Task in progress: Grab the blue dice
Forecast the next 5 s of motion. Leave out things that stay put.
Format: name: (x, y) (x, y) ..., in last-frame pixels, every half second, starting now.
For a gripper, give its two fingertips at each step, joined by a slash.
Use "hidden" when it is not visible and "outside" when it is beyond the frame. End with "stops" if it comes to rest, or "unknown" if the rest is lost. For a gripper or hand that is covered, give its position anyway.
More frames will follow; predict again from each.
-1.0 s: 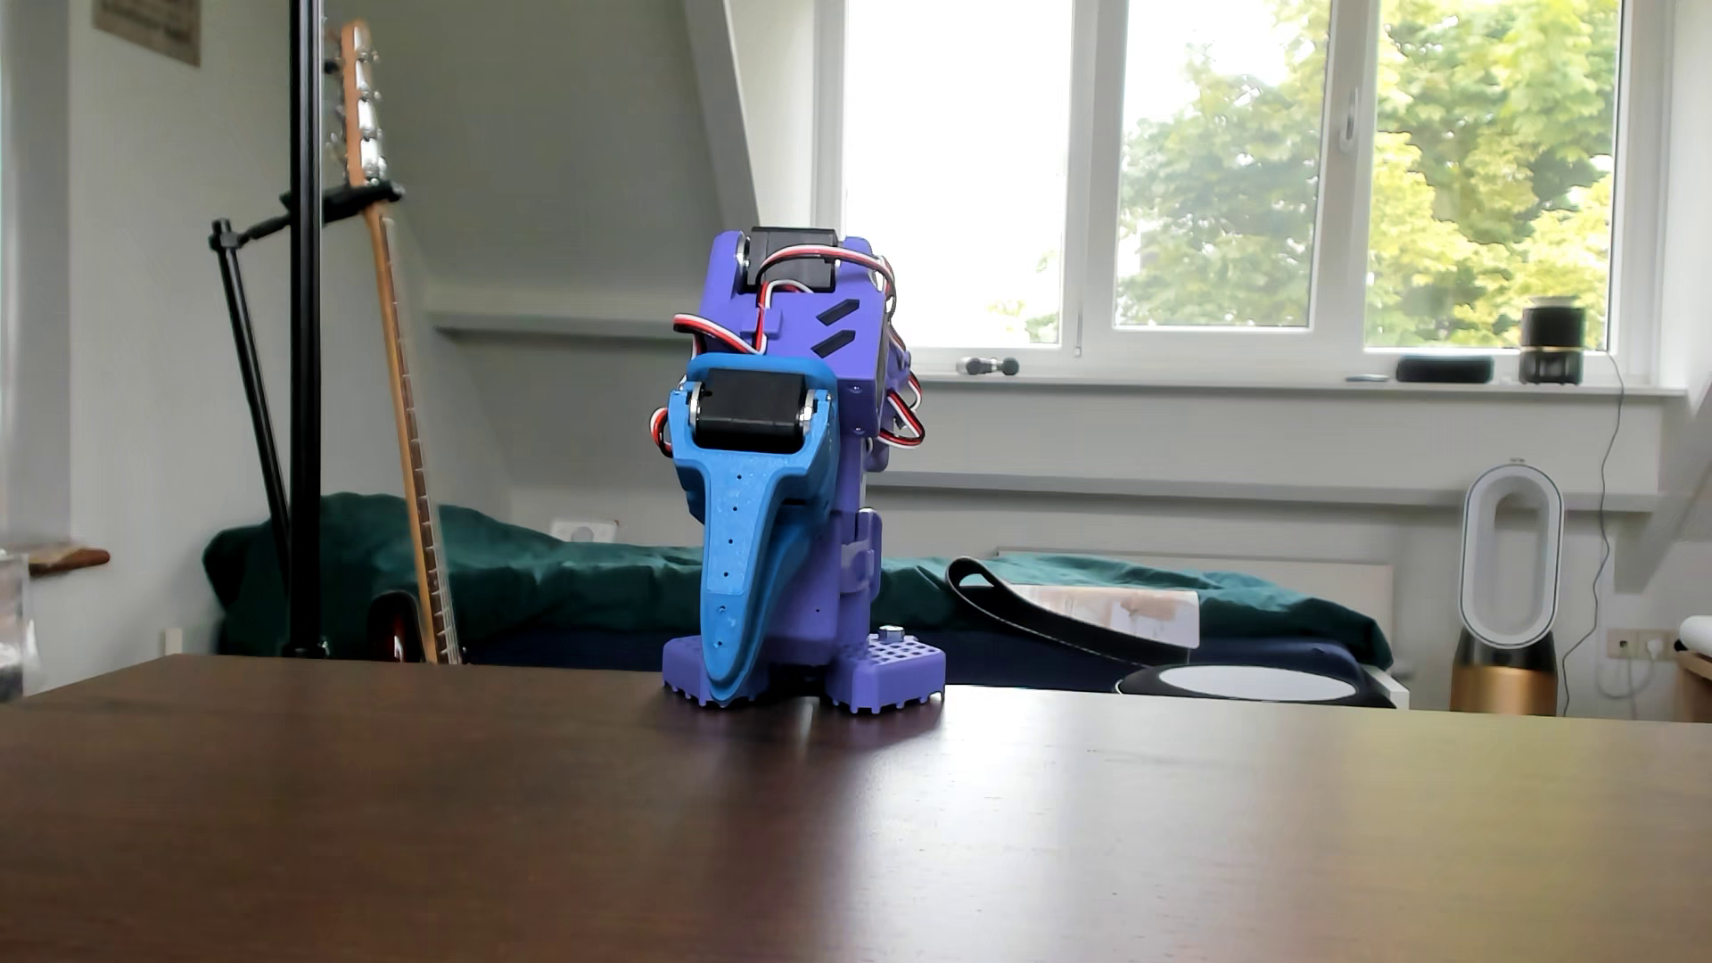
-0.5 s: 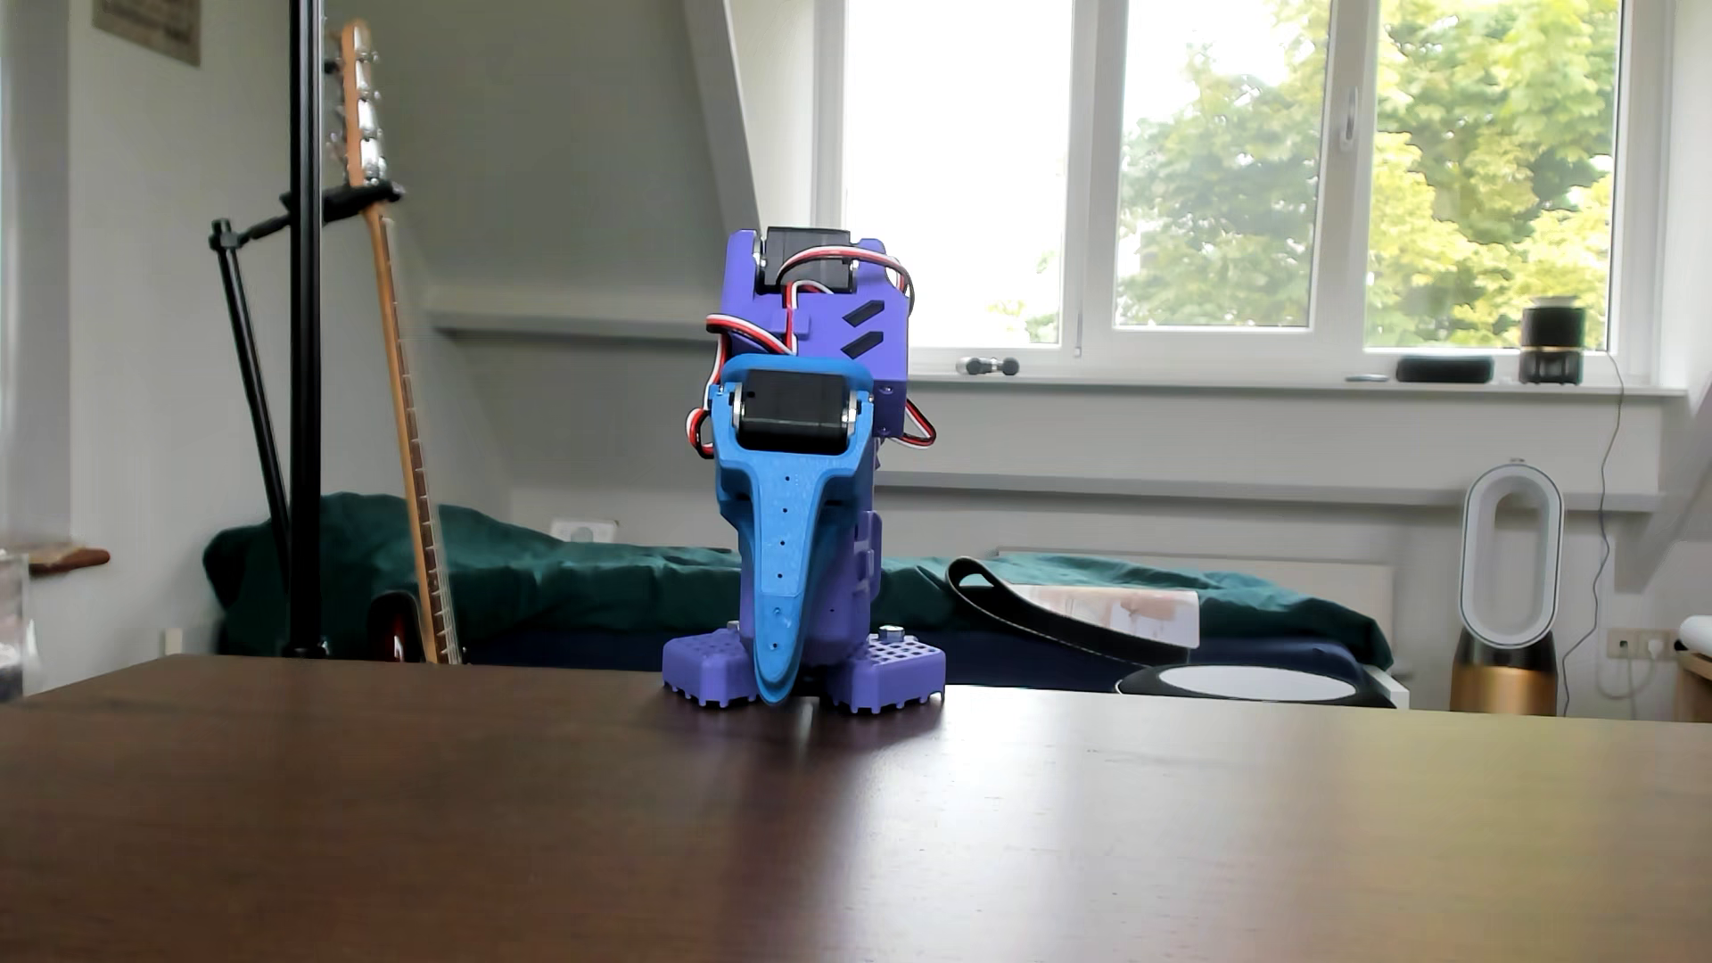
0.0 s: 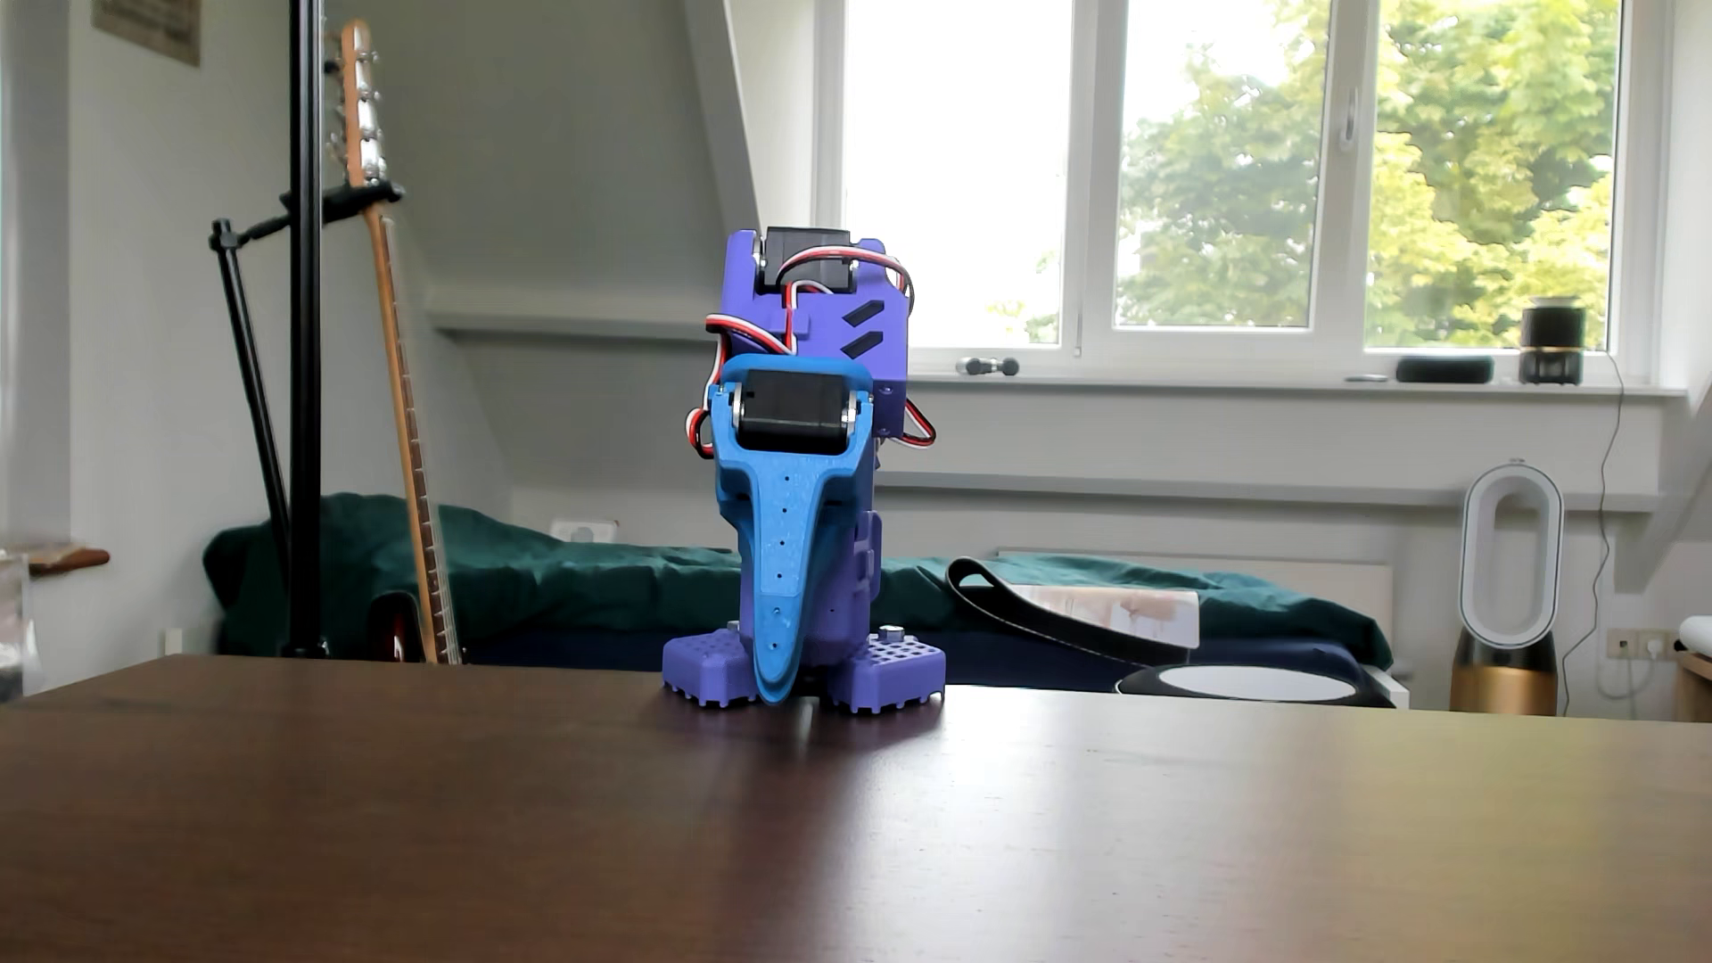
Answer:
blue robot gripper: (776, 701)/(773, 685) (865, 510)/(891, 478) (955, 318)/(1009, 270) (925, 578)/(1027, 557) (895, 838)/(1046, 843) (784, 960)/(923, 960) (819, 960)/(947, 960) (849, 960)/(974, 960) (839, 960)/(987, 960) (781, 960)/(899, 960) (781, 960)/(847, 960)

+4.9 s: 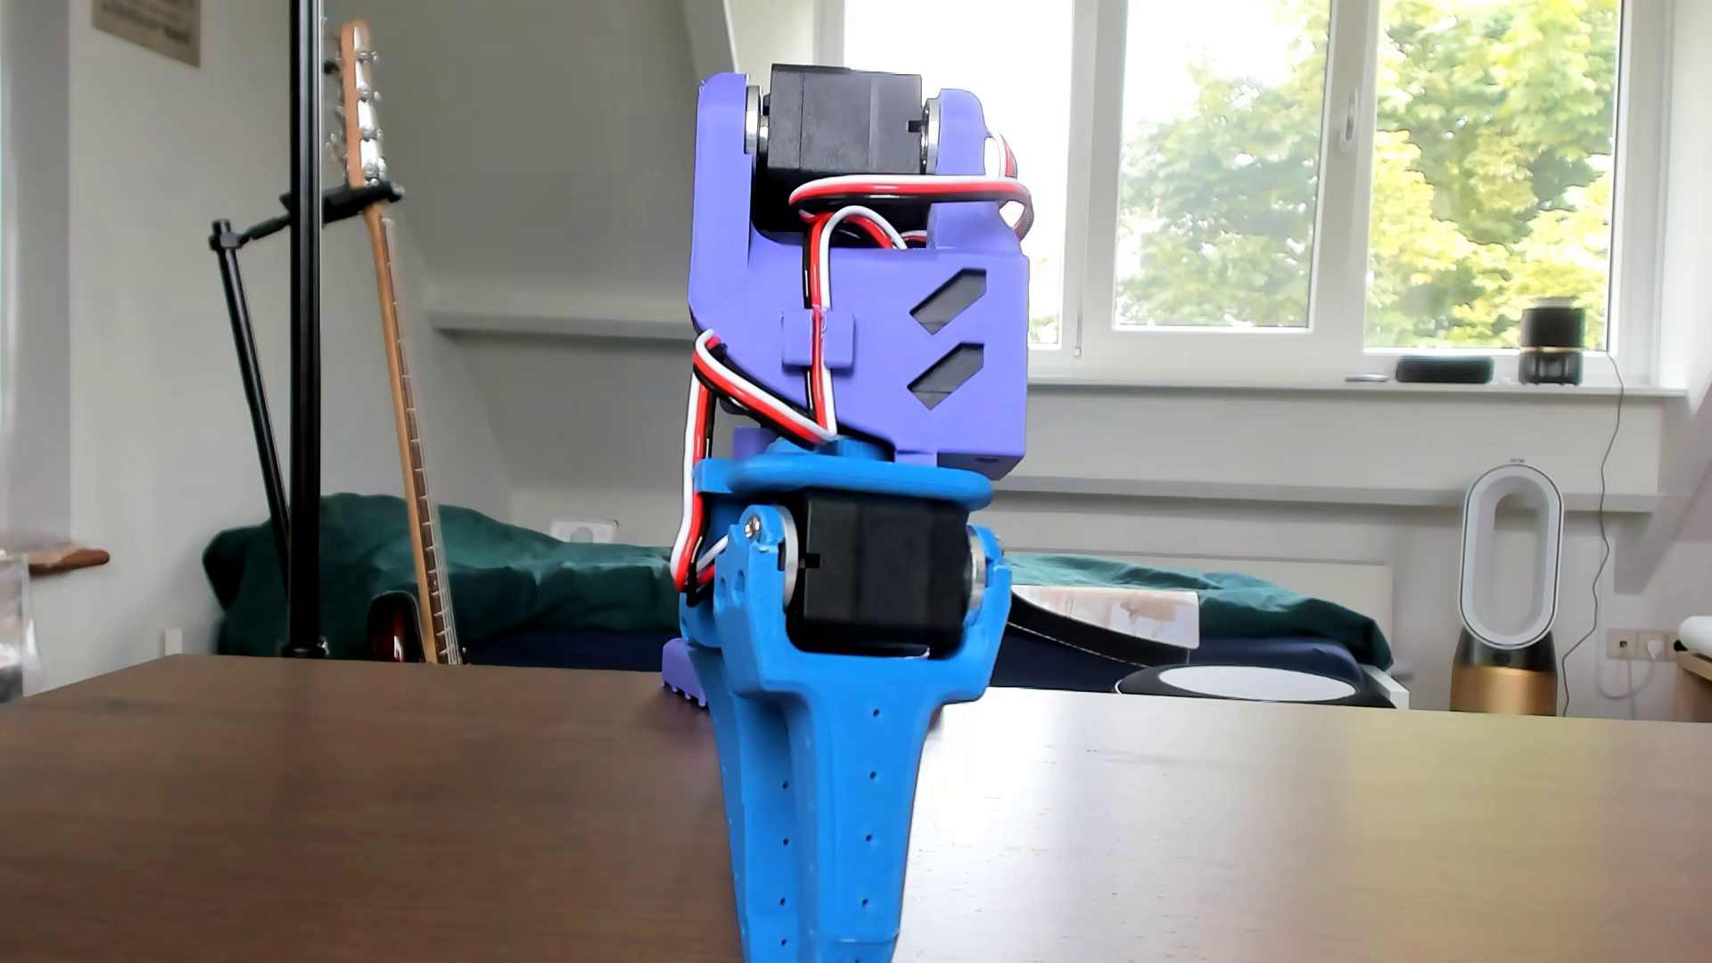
dark blue die with white pips: hidden hidden (824, 960) (824, 960) (808, 958) hidden hidden hidden (765, 265) (848, 746) hidden
blue robot gripper: (781, 960)/(848, 960) (781, 960)/(850, 960) (782, 960)/(880, 960) (786, 960)/(880, 960) (784, 960)/(843, 960) outside outside outside (746, 305)/(741, 238) (746, 308)/(736, 126) (746, 409)/(736, 259)

